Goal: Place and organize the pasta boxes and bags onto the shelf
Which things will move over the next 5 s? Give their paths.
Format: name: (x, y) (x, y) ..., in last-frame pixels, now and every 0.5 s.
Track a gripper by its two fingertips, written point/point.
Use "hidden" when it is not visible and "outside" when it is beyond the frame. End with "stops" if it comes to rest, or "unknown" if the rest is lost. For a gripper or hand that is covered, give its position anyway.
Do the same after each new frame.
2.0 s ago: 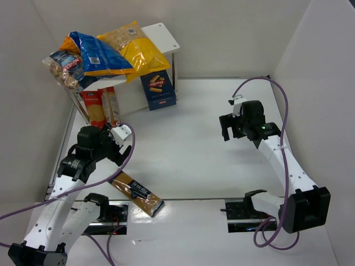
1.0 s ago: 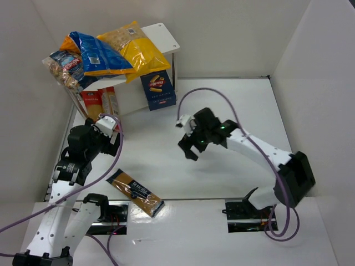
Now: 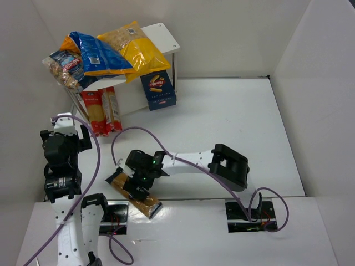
brown and navy spaghetti bag: (135, 193) (133, 195) (128, 195) (136, 187) (170, 155) (176, 151) (176, 150) (175, 149) (172, 145) (168, 141) (171, 143)
robot's right gripper: (138, 199)/(145, 182) (132, 205)/(139, 187) (122, 204)/(127, 188) (133, 187)/(135, 182) (167, 153)/(171, 146) (174, 159)/(184, 144) (176, 162)/(185, 148) (178, 156)/(182, 150) (173, 145)/(177, 139) (168, 141)/(173, 134) (166, 128)/(166, 128)

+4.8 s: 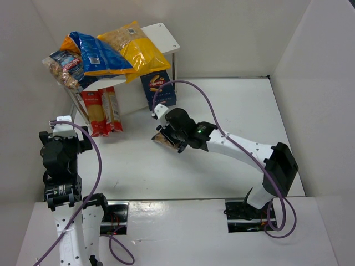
brown and navy spaghetti bag: (169, 141) (175, 147) (178, 151) (178, 151) (177, 152) (175, 156) (175, 159) (176, 155) (175, 150) stops
robot's left gripper: (59, 134)/(84, 131) (67, 132)/(92, 132) (102, 135)/(118, 150) (95, 133)/(113, 145) (93, 133)/(112, 144) (95, 133)/(113, 144) (124, 136)/(133, 153) (143, 147)/(145, 166) (150, 147)/(151, 166) (154, 148)/(155, 165) (160, 150)/(160, 165)
robot's right gripper: (166, 136)/(171, 130) (165, 143)/(176, 129) (186, 153)/(196, 140) (181, 163)/(192, 151) (175, 164)/(185, 151) (177, 162)/(180, 157) (179, 160)/(180, 155) (182, 155)/(182, 150) (178, 150)/(177, 144) stops

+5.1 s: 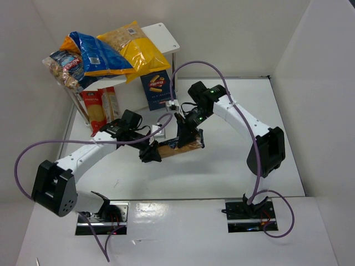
brown and navy spaghetti bag: (174, 147) (172, 141) (154, 125) (125, 115) (121, 112) (122, 106) (123, 102) stops
robot's left gripper: (162, 156)/(162, 160) (158, 149)/(159, 155) (141, 138)/(146, 142) (121, 131)/(128, 132) (122, 127)/(129, 126) (126, 117)/(132, 115) (126, 110)/(132, 108) (126, 111)/(132, 109) (123, 111)/(130, 109) (116, 107)/(132, 102) (117, 110)/(136, 109)
robot's right gripper: (177, 147)/(176, 142) (184, 134)/(186, 123) (195, 128)/(202, 117) (202, 129)/(211, 119) (211, 132)/(222, 122) (215, 135)/(226, 126) stops

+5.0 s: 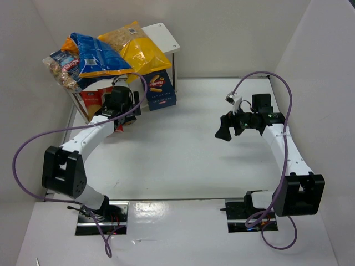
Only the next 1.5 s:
robot's left gripper: (117, 109)/(136, 108) (116, 123)/(134, 129) (96, 128)/(117, 134) unknown
robot's right gripper: (216, 135)/(226, 125) (217, 136)/(229, 126) (232, 127)/(251, 123) unknown

